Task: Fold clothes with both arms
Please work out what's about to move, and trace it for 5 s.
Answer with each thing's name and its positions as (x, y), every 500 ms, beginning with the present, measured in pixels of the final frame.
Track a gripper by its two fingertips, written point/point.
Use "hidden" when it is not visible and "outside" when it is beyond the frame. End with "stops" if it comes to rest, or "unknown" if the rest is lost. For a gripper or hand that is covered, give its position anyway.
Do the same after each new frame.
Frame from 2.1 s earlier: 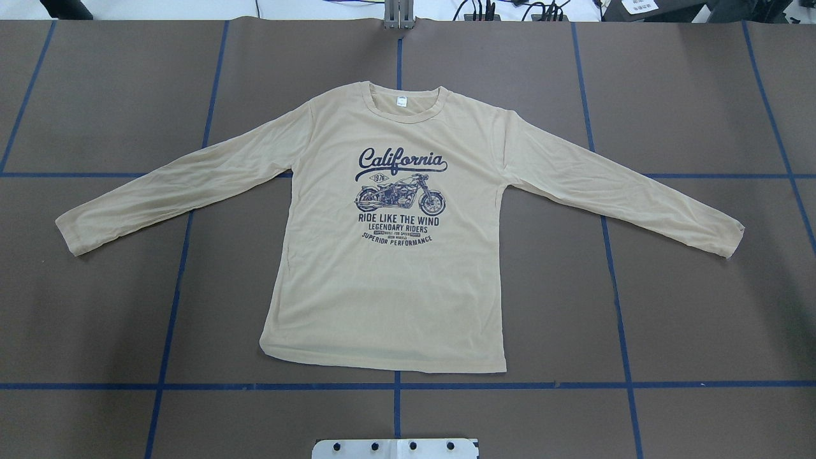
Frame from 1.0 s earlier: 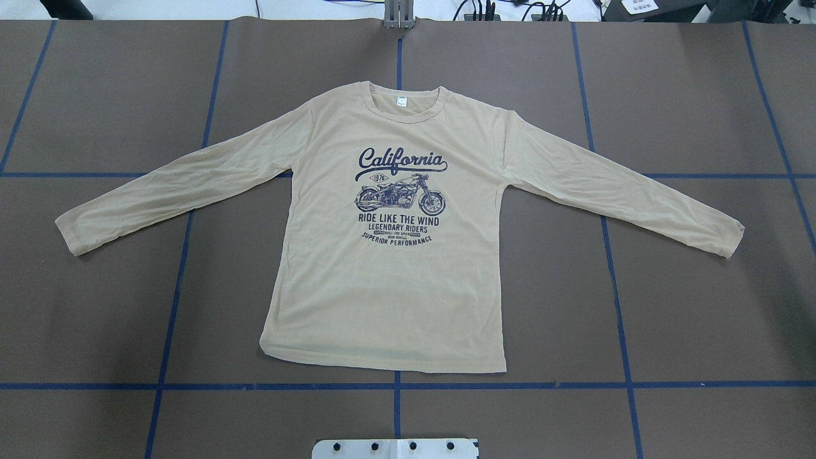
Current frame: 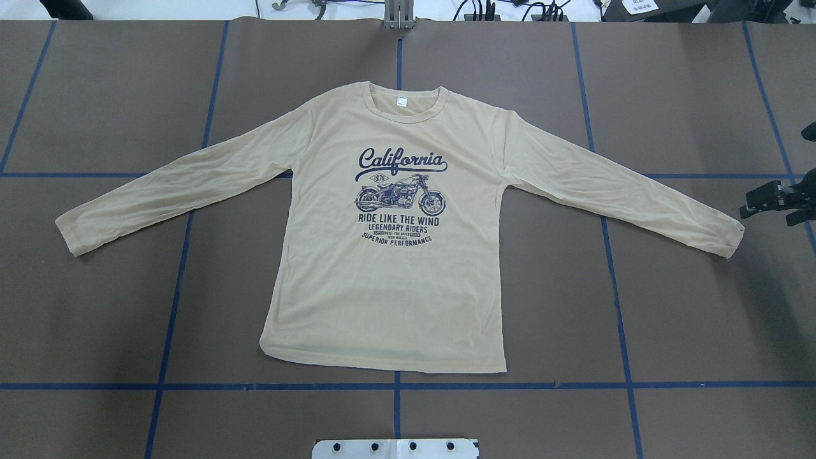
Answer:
cream long-sleeve printed shirt: (393, 224) (393, 224) (393, 224) (393, 224) (393, 224) (393, 224) (391, 224) (376, 223) (359, 226) stops
robot's right gripper: (743, 214)/(786, 221) (728, 217)/(769, 225) (725, 220)/(767, 228) (718, 222)/(758, 230) (723, 226)/(751, 232) (730, 226)/(731, 226) (695, 199)/(696, 199) (533, 153)/(534, 153) (377, 115)/(378, 115) (317, 110)/(318, 111) (299, 115)/(300, 115)

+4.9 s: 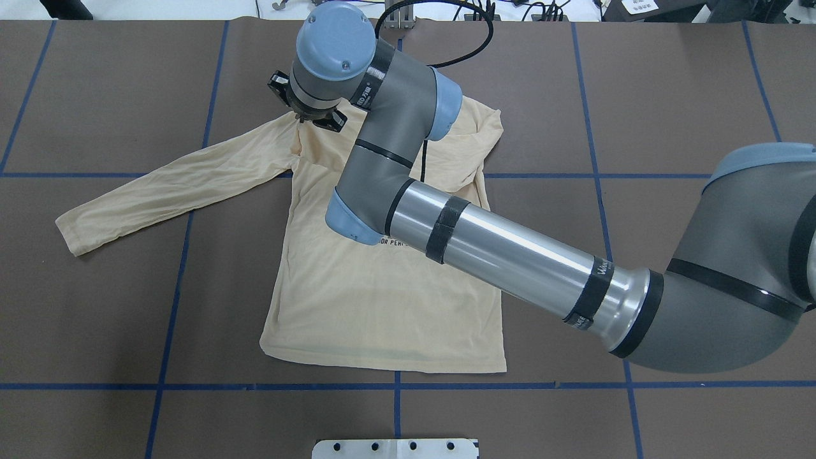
robot's left gripper: outside outside outside outside/(27, 210) (39, 214)/(66, 219) (47, 221)/(68, 225) (48, 221)/(69, 225) (49, 221)/(70, 225) (52, 221)/(72, 225) (55, 221)/(73, 224) (71, 217)/(71, 217)
robot's right gripper: (300, 116)/(301, 116) (277, 99)/(302, 115) (305, 96)/(347, 128) (446, 136)/(485, 165) (492, 149)/(533, 176) (493, 151)/(533, 178) (493, 153)/(533, 180) (491, 157)/(532, 183) stops

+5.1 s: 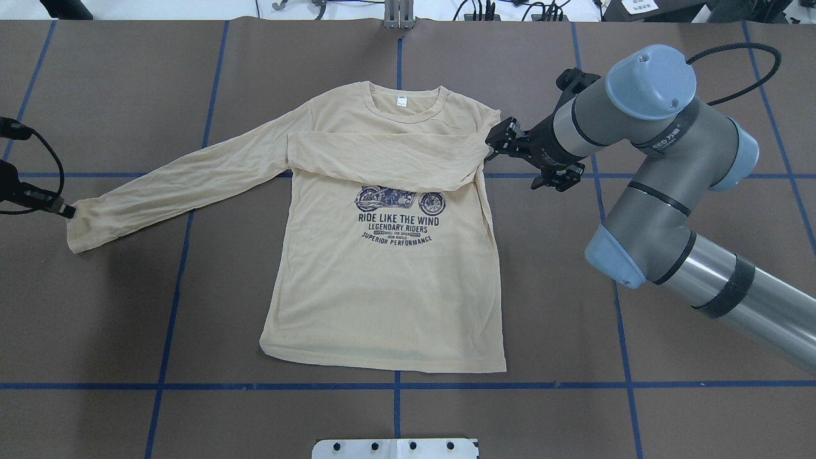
cream long-sleeve printed shirt: (360, 228) (372, 229) (384, 231) (391, 233) stops
robot's left gripper: (74, 214)/(74, 214) (157, 174)/(157, 174) (346, 147)/(346, 146) (455, 86)/(455, 86) (481, 116)/(482, 116) (482, 129)/(490, 123) (448, 146)/(486, 117) (341, 169)/(376, 148) (319, 172)/(355, 153) stops
robot's right gripper: (491, 157)/(531, 184) (538, 157)/(580, 181) (607, 167)/(651, 183) (623, 173)/(668, 187) (622, 173)/(667, 187) (624, 174)/(669, 188) (585, 194)/(628, 214) (495, 271)/(534, 299) (474, 321)/(510, 353) (470, 340)/(506, 373) (480, 344)/(515, 376)

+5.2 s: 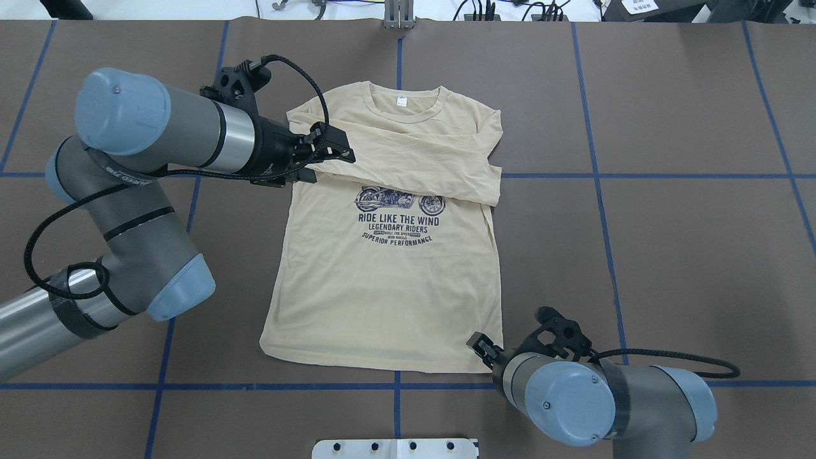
cream long-sleeve printed shirt: (391, 233) (391, 233) (391, 233) (391, 233) (394, 237) (398, 244) (399, 244) (399, 245) (399, 245) (399, 245) (397, 251)
robot's left gripper: (317, 176)/(353, 157) (317, 176)/(352, 158) (316, 177)/(352, 158) (315, 177)/(351, 159) (282, 219)/(316, 202) (274, 312)/(312, 291) (271, 356)/(310, 337) (267, 366)/(304, 348) (270, 365)/(300, 350) (283, 360)/(289, 357) (271, 366)/(271, 366)
robot's right gripper: (479, 348)/(514, 379) (483, 356)/(507, 376) (487, 358)/(503, 372) (496, 364)/(497, 364) (507, 374)/(507, 374) (517, 388)/(517, 388) stops

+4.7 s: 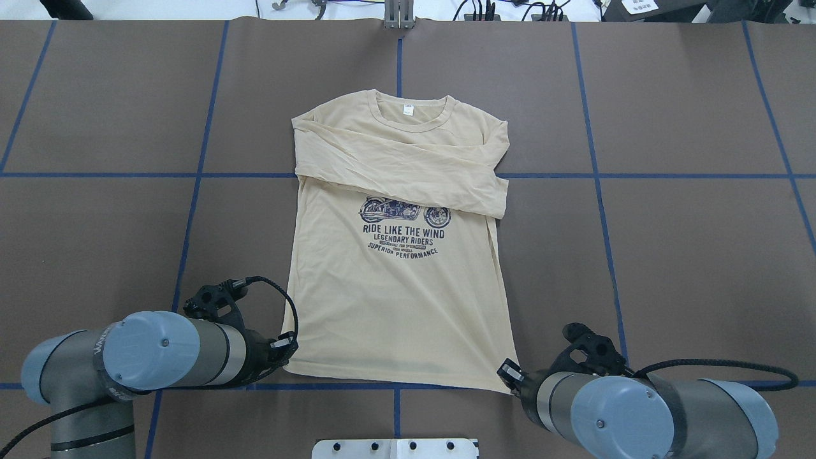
cream long-sleeve printed shirt: (399, 245) (395, 256) (390, 272) (391, 242) (391, 216) (390, 204) (388, 197) stops
robot's left gripper: (284, 359)/(285, 359) (265, 374)/(266, 374) (264, 405)/(264, 404) (279, 345)/(279, 345) (278, 228)/(278, 228) (270, 172)/(270, 172) (278, 154)/(279, 153) (279, 146)/(279, 146) (278, 143)/(279, 142) (265, 124)/(273, 119) (245, 113)/(257, 105)
robot's right gripper: (516, 389)/(516, 389) (516, 389)/(516, 390) (523, 405)/(524, 406) (505, 350)/(505, 350) (509, 229)/(510, 229) (502, 161)/(502, 161) (485, 138)/(485, 138) (481, 137)/(481, 137) (478, 134)/(479, 135) (458, 112)/(486, 129) (480, 131)/(510, 158)

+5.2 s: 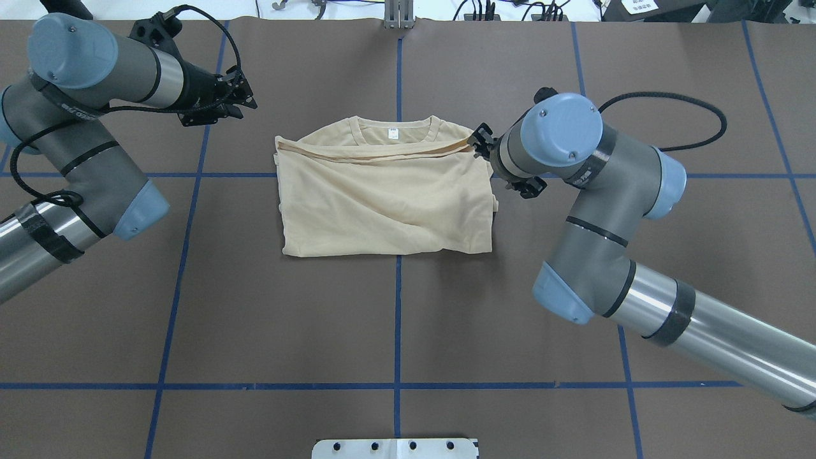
cream long-sleeve printed shirt: (386, 191) (386, 191) (386, 191) (386, 191) (386, 191) (399, 203) (413, 216) (425, 248) (437, 280) (447, 305) (447, 305)
robot's left gripper: (243, 114)/(256, 105) (244, 115)/(258, 107) (231, 109)/(247, 103) (224, 106)/(240, 100) (219, 107)/(236, 102) (218, 108)/(234, 102) (227, 119)/(243, 113) (236, 137)/(255, 129) (235, 207)/(275, 188) (277, 275)/(315, 260) (310, 283)/(339, 274)
robot's right gripper: (479, 155)/(508, 183) (480, 178)/(507, 207) (477, 198)/(507, 229) (477, 227)/(506, 256) (482, 237)/(500, 256) (490, 247)/(491, 247) (514, 289)/(514, 289) (504, 420)/(504, 420) (499, 440)/outside (500, 317)/(543, 360) (511, 245)/(554, 282)

